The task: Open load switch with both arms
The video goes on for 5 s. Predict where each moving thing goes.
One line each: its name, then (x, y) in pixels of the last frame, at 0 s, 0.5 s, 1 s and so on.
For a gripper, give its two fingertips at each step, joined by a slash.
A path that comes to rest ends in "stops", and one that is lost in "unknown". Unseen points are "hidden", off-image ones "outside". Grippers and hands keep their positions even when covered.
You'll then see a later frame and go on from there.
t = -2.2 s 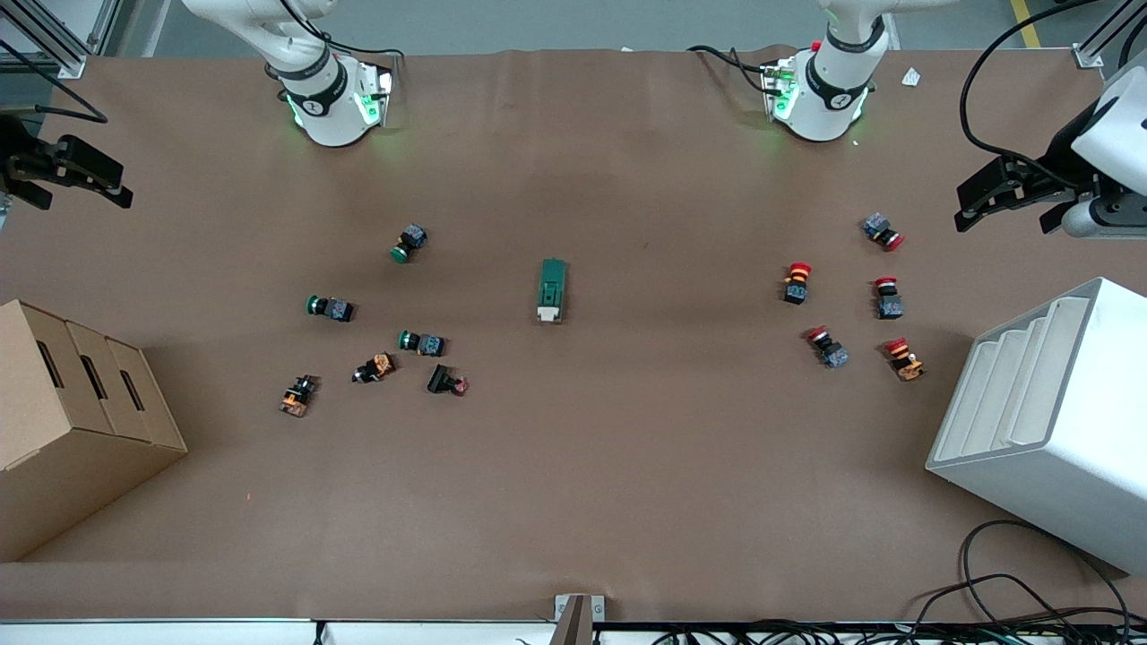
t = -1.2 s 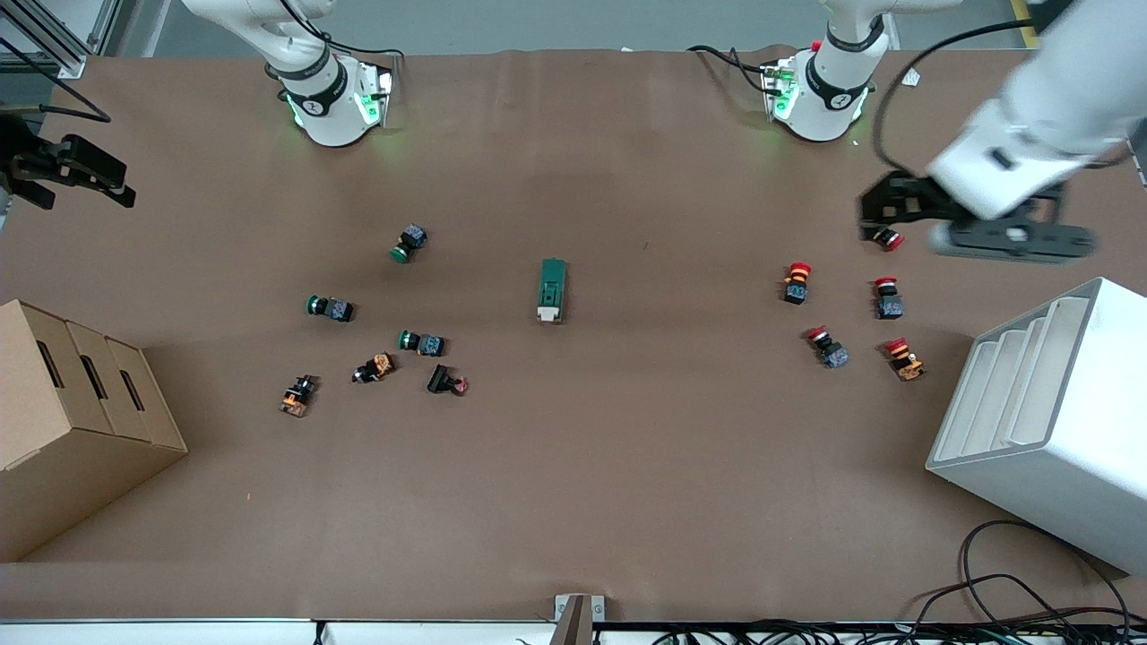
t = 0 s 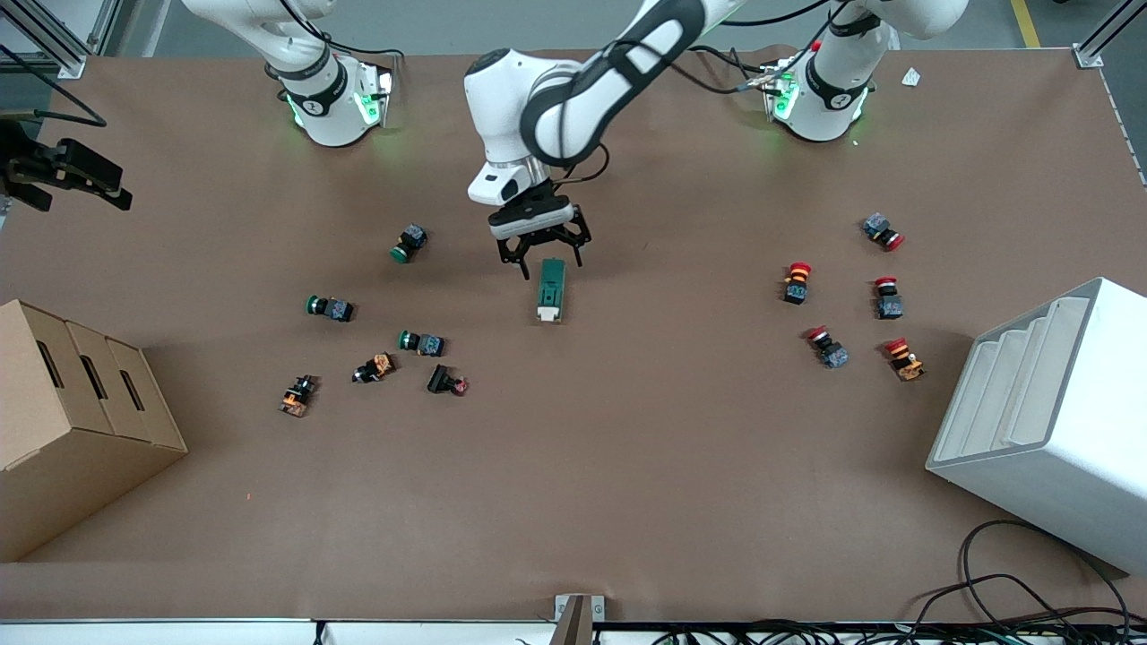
robot's right gripper: (51, 204)/(127, 203) (91, 252)/(161, 252) (218, 260)/(269, 291) (377, 267)/(411, 312) (473, 289)/(490, 336) (511, 300)/(522, 345) (528, 278)/(539, 322) (529, 253)/(542, 297) (529, 235)/(543, 280) (530, 226)/(544, 269) (532, 229)/(546, 271)

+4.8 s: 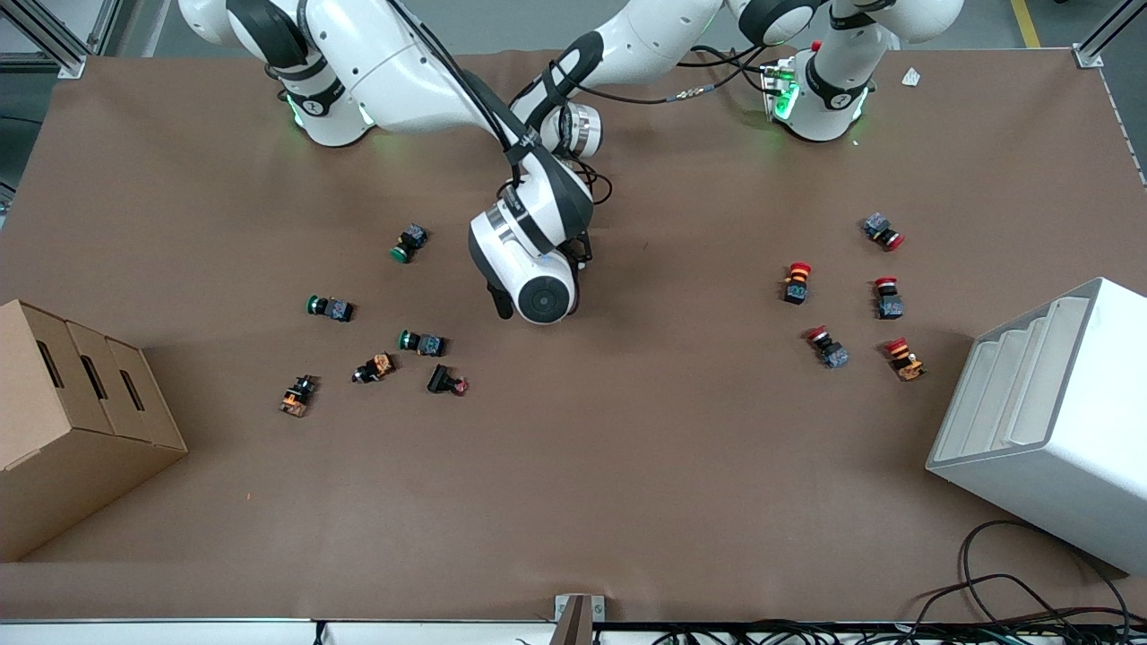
robot's left gripper: (532, 286)/(576, 285) (532, 286)/(576, 285) (532, 286)/(576, 285) (532, 286)/(576, 285) (534, 287)/(577, 284) (528, 286)/(572, 278) (511, 284)/(558, 271) (539, 287)/(594, 269) (662, 322)/(725, 298) (850, 315)/(926, 309) (928, 235)/(1007, 234)
robot's right gripper: (532, 228)/(545, 270) (524, 234)/(538, 277) (433, 275)/(465, 317) (303, 339)/(355, 366) (190, 359)/(254, 370) (95, 347)/(163, 352) (69, 337)/(138, 343) (77, 320)/(146, 324) (49, 276)/(123, 279) (52, 231)/(126, 233) (39, 204)/(115, 206)

